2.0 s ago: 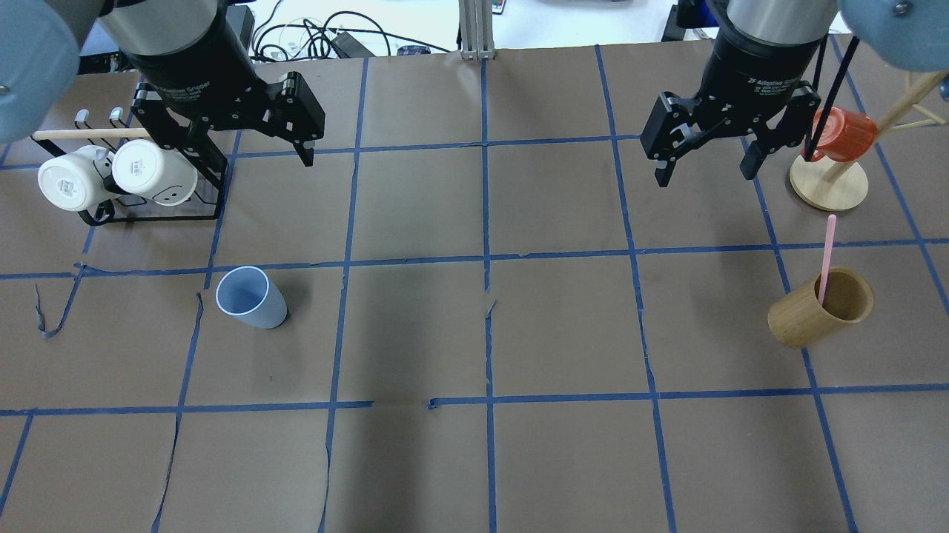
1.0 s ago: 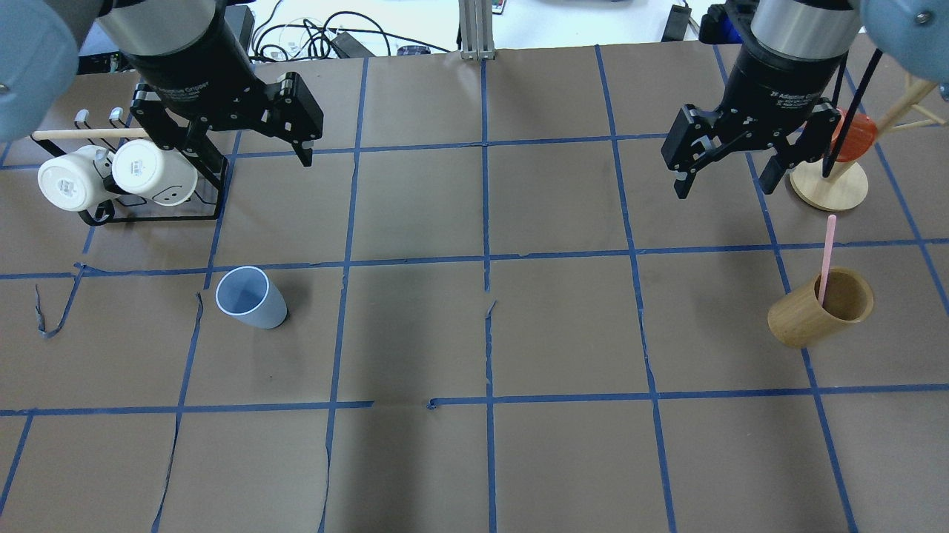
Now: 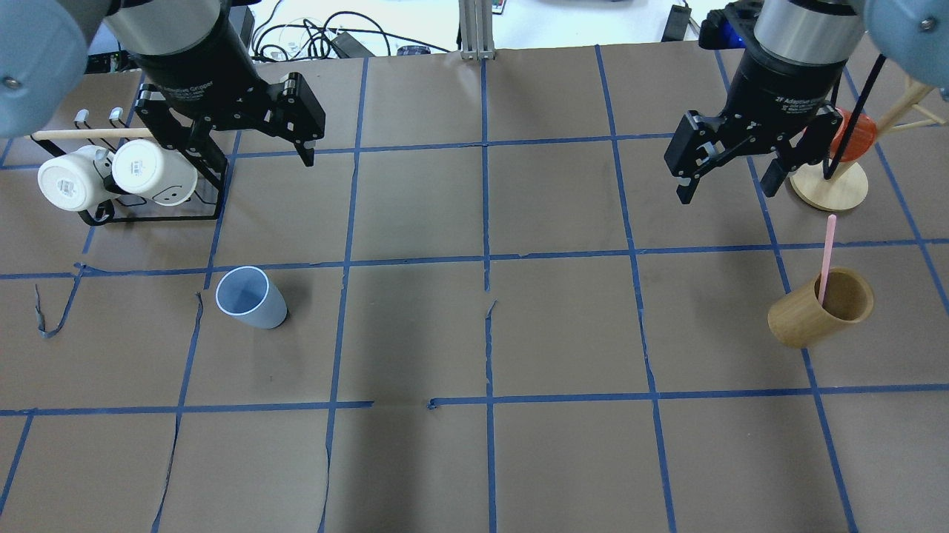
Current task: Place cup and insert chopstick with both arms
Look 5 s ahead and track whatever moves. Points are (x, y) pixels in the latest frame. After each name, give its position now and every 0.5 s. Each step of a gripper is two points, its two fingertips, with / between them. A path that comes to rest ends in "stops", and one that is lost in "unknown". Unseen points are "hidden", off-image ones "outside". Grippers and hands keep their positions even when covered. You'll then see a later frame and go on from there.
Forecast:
light blue cup: (252, 298) (252, 298) (252, 298) (252, 297) (256, 294) (301, 292) (413, 293) (475, 364) (483, 383) (487, 386) (492, 386)
robot's left gripper: (223, 166)/(305, 159) (234, 176)/(311, 173) (247, 227)/(309, 227) (243, 276)/(297, 278) (265, 286)/(282, 286) (298, 274)/(301, 273) (428, 267)/(431, 266) (495, 343)/(497, 341) (502, 363)/(505, 361) (489, 362)/(505, 353) (476, 313)/(532, 285)
robot's right gripper: (684, 198)/(761, 193) (688, 197)/(766, 191) (690, 195)/(768, 187) (696, 199)/(773, 188) (745, 209)/(815, 190) (811, 211)/(867, 179) (825, 236)/(873, 202) (812, 244)/(849, 219) (817, 245)/(841, 229) (823, 241)/(832, 235) (827, 239)/(831, 237)

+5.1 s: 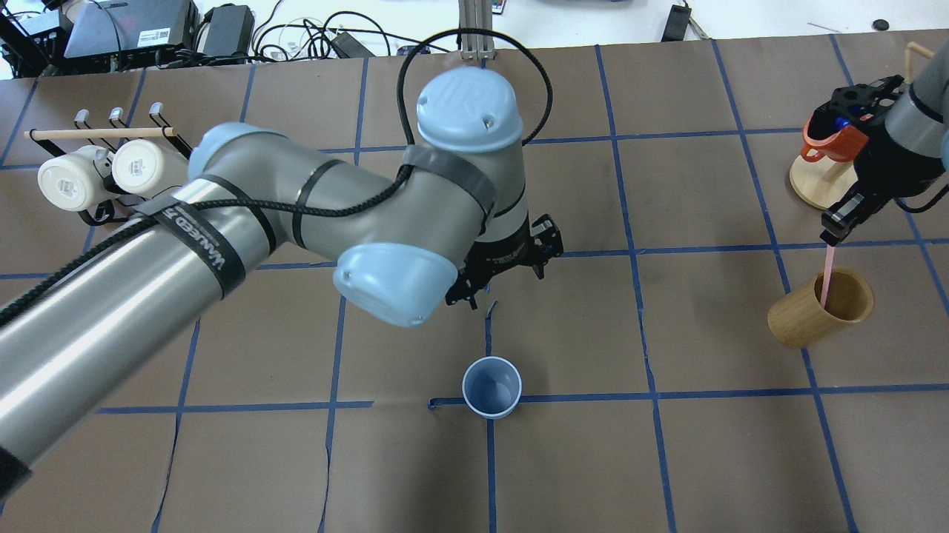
pink chopstick: (826, 278) (847, 274) (877, 241) (876, 202) (754, 190) (632, 202) (556, 226) (503, 258) (500, 290) (497, 310) (499, 320)
robot's left gripper: (472, 304)/(530, 275) (358, 204)/(433, 186) (277, 158)/(353, 147) (266, 155)/(342, 144) (264, 154)/(340, 143) (266, 164)/(342, 153) stops
robot's right gripper: (828, 239)/(832, 236) (853, 223)/(858, 220) (887, 185)/(892, 182) (895, 135)/(901, 132) (773, 123)/(779, 121) (641, 136)/(647, 135) (564, 161)/(571, 160) (499, 211)/(506, 210) (504, 241)/(511, 240) (496, 259)/(503, 259) (498, 271)/(504, 270)

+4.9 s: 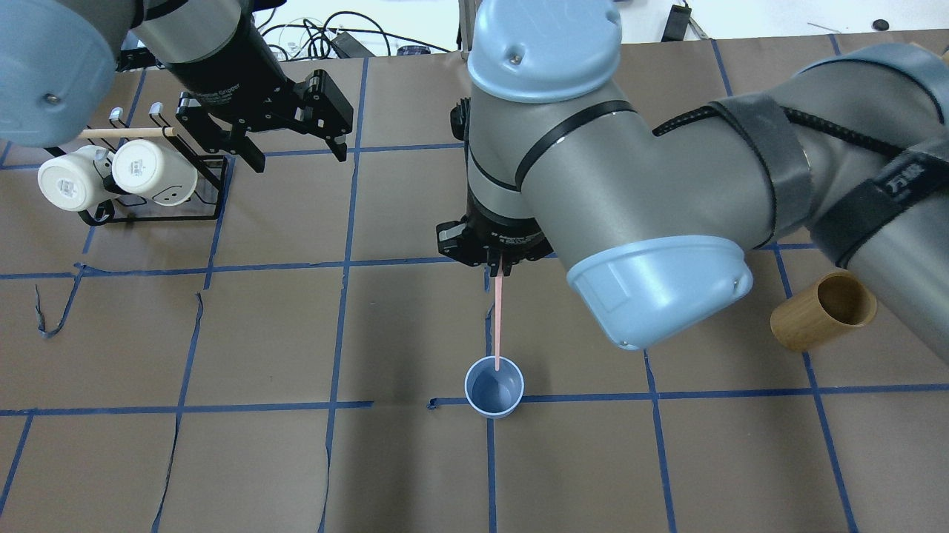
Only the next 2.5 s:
pink chopstick: (498, 317) (503, 334) (507, 352) stops
robot's left gripper: (264, 165)/(339, 155) (263, 165)/(339, 154) (263, 164)/(339, 153) (262, 162)/(338, 151) (243, 155)/(319, 143) (230, 152)/(306, 138)
robot's right gripper: (495, 269)/(502, 268) (503, 289)/(510, 288) (483, 286)/(532, 282) (479, 253)/(556, 248) (543, 223)/(620, 214) (649, 195)/(729, 188)

